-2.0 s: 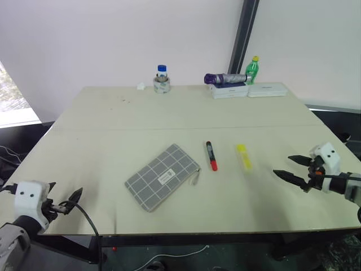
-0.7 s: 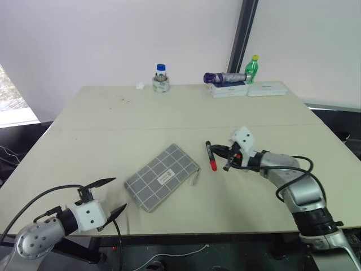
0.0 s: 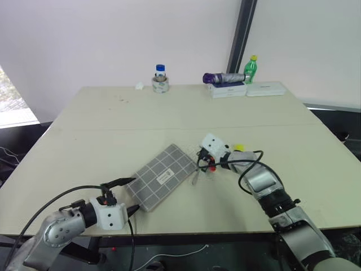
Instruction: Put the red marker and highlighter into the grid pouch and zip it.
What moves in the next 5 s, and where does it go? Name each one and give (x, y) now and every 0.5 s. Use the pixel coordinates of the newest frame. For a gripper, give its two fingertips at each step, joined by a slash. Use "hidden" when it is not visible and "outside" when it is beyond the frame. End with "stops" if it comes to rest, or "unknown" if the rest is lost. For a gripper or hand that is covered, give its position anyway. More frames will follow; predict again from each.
gray grid zipper pouch: (162, 178) (157, 180) (154, 180) (151, 171) (160, 147) (166, 148) (168, 147) (172, 146) (167, 143) (160, 141) (162, 141)
left gripper: (136, 178)/(140, 205) (141, 177)/(142, 205) (144, 186)/(143, 197) (143, 183)/(142, 186) (146, 158)/(149, 160) (151, 160)/(154, 162) (152, 158)/(155, 160) (157, 157)/(161, 159) (152, 154)/(156, 157) (144, 152)/(148, 156) (145, 153)/(149, 156)
right gripper: (197, 155)/(198, 153) (188, 161)/(189, 159) (187, 162)/(188, 160) (188, 156)/(190, 152) (195, 141)/(209, 126) (190, 140)/(200, 130) (180, 147)/(183, 144) (161, 164)/(162, 162) (172, 167)/(180, 156) (201, 155)/(211, 146) (209, 155)/(213, 151)

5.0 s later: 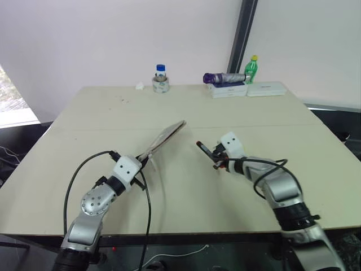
gray grid zipper pouch: (162, 141) (171, 147) (174, 148) (178, 156) (184, 164) (183, 157) (182, 149) (184, 148) (189, 151) (192, 156) (197, 167)
red-capped black marker: (210, 155) (208, 142) (206, 146) (202, 153) (195, 167) hidden hidden hidden hidden hidden hidden
yellow highlighter: hidden (243, 157) (243, 157) (243, 157) (243, 157) (244, 156) (244, 156) (240, 153) (230, 155) (222, 161) (220, 173)
left gripper: (145, 153)/(149, 156) (153, 158)/(156, 161) (155, 161)/(158, 164) (158, 167)/(160, 171) (166, 174)/(167, 179) (165, 167)/(167, 172) (163, 160)/(166, 164) (165, 159)/(168, 163) (168, 161)/(171, 165) (172, 165)/(175, 170) (184, 177)/(183, 182)
right gripper: (209, 155)/(213, 151) (214, 146)/(215, 141) (211, 148)/(213, 143) (207, 155)/(209, 151) (195, 168)/(197, 163) (214, 166)/(219, 159) (234, 164)/(241, 154) (242, 161)/(247, 155) (235, 164)/(238, 155) (227, 169)/(230, 158) (218, 179)/(220, 167)

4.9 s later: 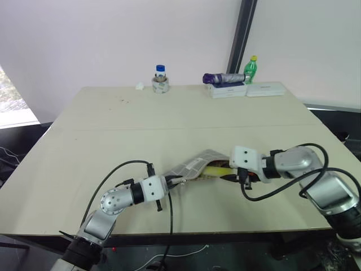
gray grid zipper pouch: (197, 165) (199, 172) (205, 144) (208, 142) (208, 142) (207, 138) (209, 133) (204, 134) (200, 143) (197, 154) (190, 160)
left gripper: (183, 176)/(182, 181) (187, 182)/(186, 187) (183, 154)/(187, 157) (193, 149)/(196, 152) (192, 148)/(196, 151) (192, 145)/(196, 148) (194, 141)/(197, 144) (190, 140)/(194, 143) (177, 142)/(185, 151) (161, 146)/(175, 161) (149, 150)/(164, 167)
right gripper: (220, 177)/(222, 165) (209, 186)/(211, 171) (214, 164)/(220, 138) (194, 155)/(207, 139) (199, 149)/(204, 142) (199, 151)/(206, 144) (195, 154)/(200, 150) (210, 143)/(212, 141) (223, 142)/(230, 136) (235, 145)/(249, 134) (241, 148)/(258, 135)

